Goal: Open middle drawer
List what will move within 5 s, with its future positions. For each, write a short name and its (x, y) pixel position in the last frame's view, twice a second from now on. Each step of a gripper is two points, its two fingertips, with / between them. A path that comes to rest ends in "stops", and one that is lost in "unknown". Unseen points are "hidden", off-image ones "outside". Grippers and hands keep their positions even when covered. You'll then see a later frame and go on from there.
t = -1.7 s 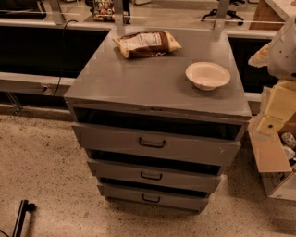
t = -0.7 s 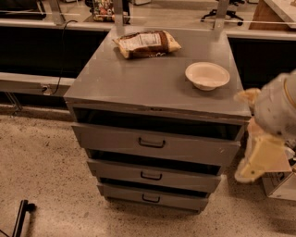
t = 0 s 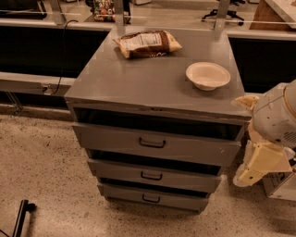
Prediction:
gray drawer with black handle: (154, 172) (154, 172) (154, 172) (154, 172) (154, 172) (154, 172) (154, 172) (154, 172) (153, 174) (152, 178) (151, 183)
robot gripper with yellow fingers: (232, 102)/(236, 183) (217, 138)/(226, 210) (211, 154)/(219, 219) (205, 160)/(210, 221) (194, 166)/(197, 223) (186, 171)/(188, 224) (181, 169)/(182, 218) (182, 167)/(181, 207) (182, 172)/(181, 199) (182, 181)/(182, 199) (181, 191)/(183, 213)

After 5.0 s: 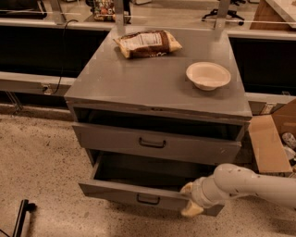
robot gripper with yellow fingers: (181, 191)/(183, 213) (182, 185)/(186, 222) (183, 179)/(190, 231) (182, 185)/(189, 232) (182, 191)/(188, 232) (182, 196)/(191, 235) (183, 193)/(193, 235) (183, 190)/(194, 235) (184, 181)/(195, 231) (187, 173)/(195, 215) (190, 178)/(194, 201)

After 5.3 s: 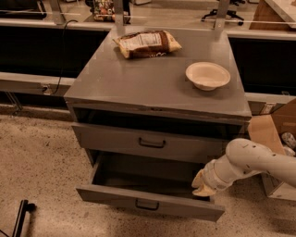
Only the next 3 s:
gray drawer with black handle: (151, 186) (151, 186) (151, 186) (151, 186) (151, 187) (150, 191) (149, 196)
robot gripper with yellow fingers: (192, 186)/(193, 193) (187, 187)/(188, 191) (181, 186)/(182, 189) (178, 187)/(179, 190) (177, 192)/(179, 195) (183, 204)/(185, 208) (188, 218)/(191, 221)

